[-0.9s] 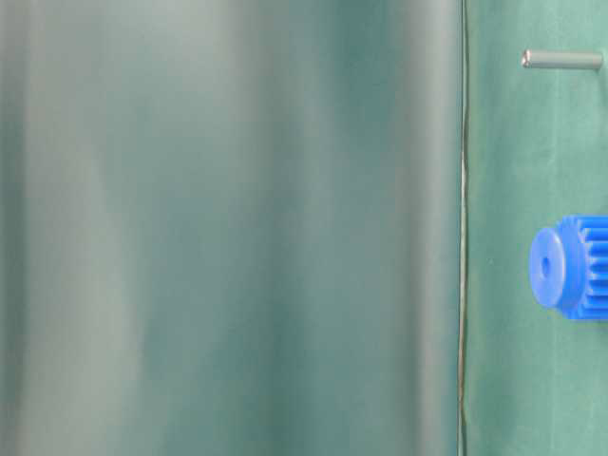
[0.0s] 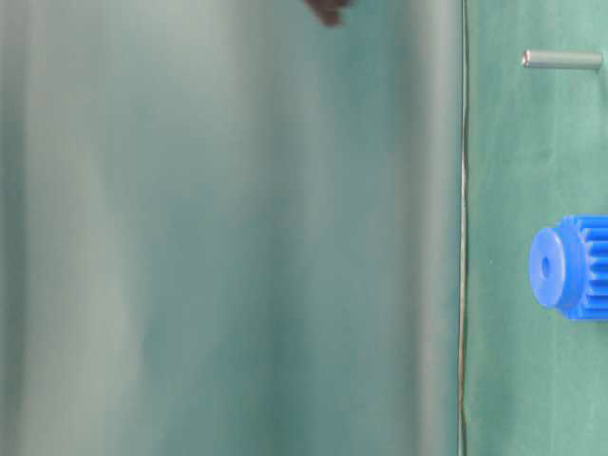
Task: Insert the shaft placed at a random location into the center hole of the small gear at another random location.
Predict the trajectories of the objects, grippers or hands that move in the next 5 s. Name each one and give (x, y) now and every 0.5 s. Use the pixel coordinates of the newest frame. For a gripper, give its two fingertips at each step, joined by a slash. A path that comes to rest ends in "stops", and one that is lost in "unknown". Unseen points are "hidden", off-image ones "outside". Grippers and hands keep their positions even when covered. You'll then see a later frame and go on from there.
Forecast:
silver metal shaft: (561, 60) (561, 60) (561, 60) (511, 65) (459, 70) (461, 185) (461, 264) (464, 267) (468, 268) (474, 269) (517, 267)
black robot gripper: (333, 22)/(346, 3) (509, 62)/(481, 64) (536, 75)/(525, 74) (484, 80)/(475, 79) (431, 85)/(425, 84) (430, 199)/(426, 195) (431, 279)/(427, 274) (435, 283)/(431, 278) (439, 285)/(435, 280) (444, 286)/(440, 281) (488, 285)/(483, 280)

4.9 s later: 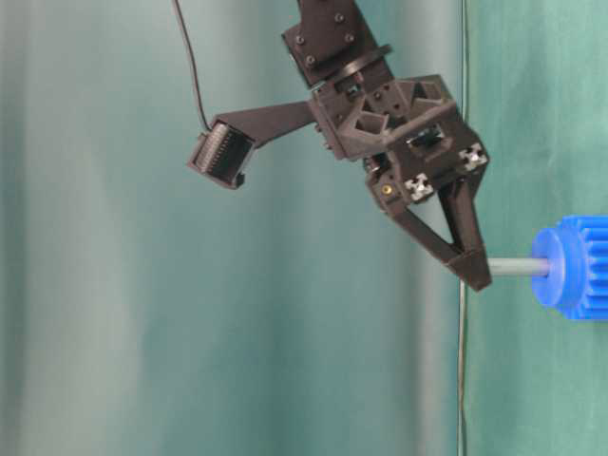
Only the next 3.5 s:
silver metal shaft: (512, 267) (538, 267) (564, 267) hidden hidden (572, 267) stops
black robot gripper: (484, 285)/(479, 280) (509, 286)/(504, 281) (534, 287)/(529, 281) (545, 290)/(527, 275) (496, 289)/(474, 272) (437, 275)/(418, 254) (360, 144)/(353, 138) (322, 56)/(328, 39)

